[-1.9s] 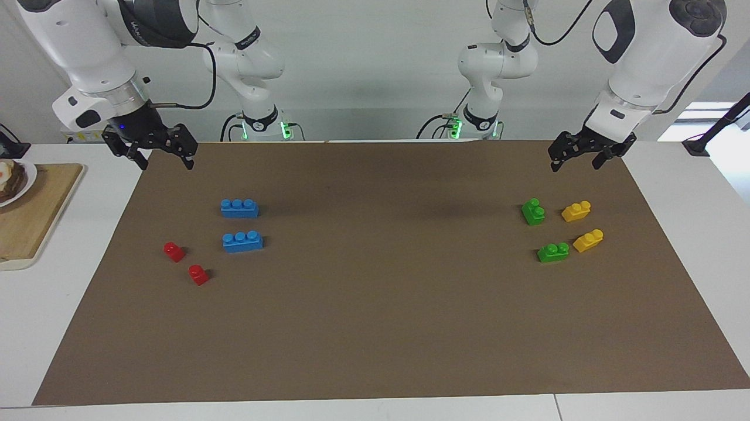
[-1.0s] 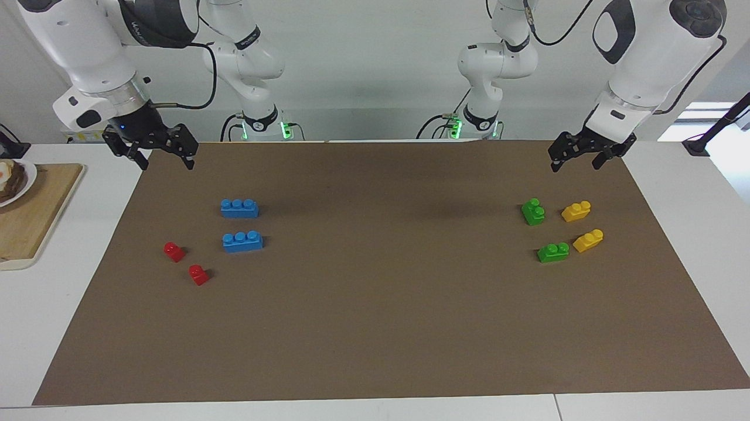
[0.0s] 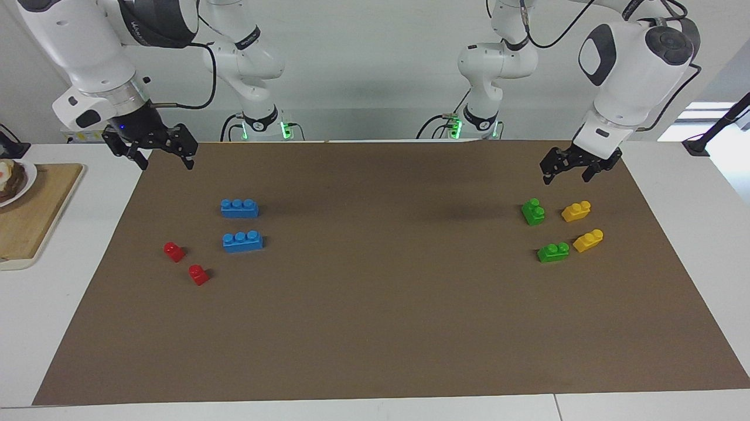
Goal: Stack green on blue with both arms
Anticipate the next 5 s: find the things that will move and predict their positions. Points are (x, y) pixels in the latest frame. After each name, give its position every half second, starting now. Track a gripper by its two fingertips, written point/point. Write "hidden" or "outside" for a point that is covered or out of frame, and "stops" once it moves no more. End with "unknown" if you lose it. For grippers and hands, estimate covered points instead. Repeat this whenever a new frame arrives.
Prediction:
robot's left gripper: (549, 181)/(585, 179) (551, 187)/(585, 184) (545, 200)/(576, 197) (536, 207)/(565, 203) (528, 213)/(555, 208) (523, 218)/(550, 212) (525, 220)/(541, 217) (529, 220)/(539, 218) (538, 218)/(548, 216) stops
robot's right gripper: (146, 167)/(189, 166) (152, 160)/(185, 174) (185, 167)/(192, 195) (197, 189)/(196, 220) (213, 207)/(212, 238) (222, 213)/(221, 243) (226, 217)/(226, 246) (231, 224)/(231, 252) (232, 229)/(234, 256) (232, 231)/(233, 258) (236, 239)/(236, 254)

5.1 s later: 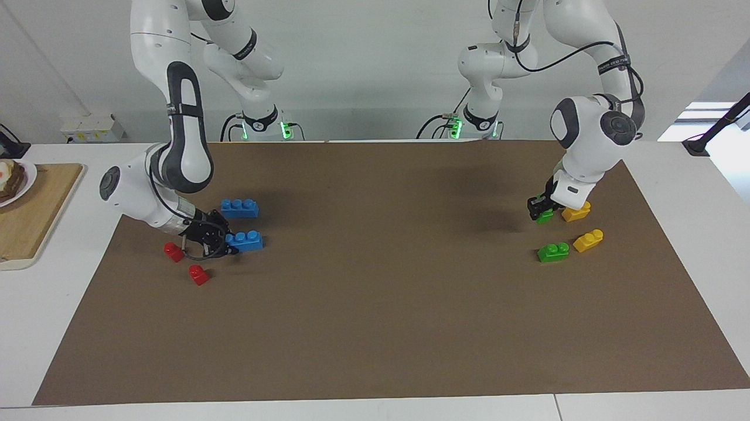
blue three-stud brick: (243, 242) (261, 243) (331, 233) (396, 223) (408, 232) stops
green two-stud brick: (541, 209) (541, 209) (536, 209) (521, 208) (501, 208) (475, 213) (452, 217) (435, 222) (421, 228) stops
robot's left gripper: (534, 218)/(545, 215) (534, 218)/(544, 215) (533, 218)/(543, 215) (516, 218)/(524, 212) (502, 219)/(506, 210) (480, 226)/(480, 216) (461, 230)/(459, 220) (437, 231)/(435, 221) (424, 239)/(422, 228) stops
robot's right gripper: (236, 240)/(236, 253) (240, 246)/(240, 257) (328, 230)/(329, 241) (387, 222)/(387, 233) (400, 230)/(399, 240) stops

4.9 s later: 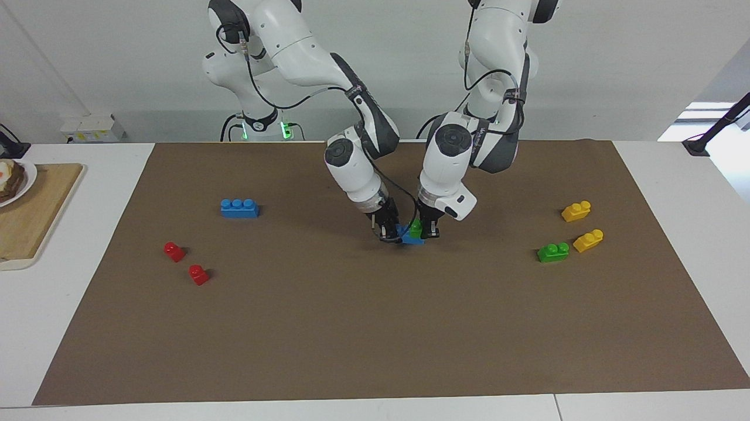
robot's left gripper: (425, 238)/(423, 228) (418, 237)/(416, 227) (419, 236)/(418, 226) (420, 236)/(419, 226) (418, 237)/(417, 228) (424, 242)/(423, 223) (457, 223)/(462, 196) (522, 203)/(535, 181) (543, 175)/(571, 164) (554, 172)/(585, 165) (549, 176)/(581, 169)
robot's right gripper: (400, 233)/(400, 242) (400, 233)/(400, 242) (400, 233)/(400, 242) (400, 233)/(400, 242) (401, 233)/(400, 242) (401, 233)/(400, 242) (394, 229)/(393, 251) (370, 230)/(365, 259) (313, 230)/(330, 250) (230, 215)/(265, 221) (184, 178)/(224, 180)

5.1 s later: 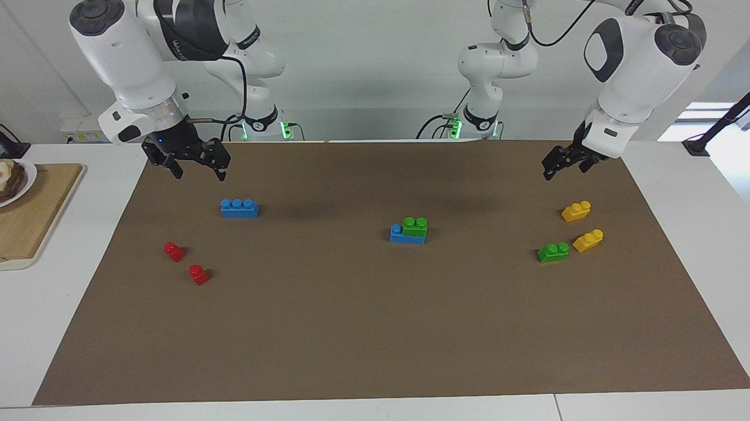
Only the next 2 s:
robot's right gripper: (181, 176)/(222, 178) (170, 172)/(210, 174) stops

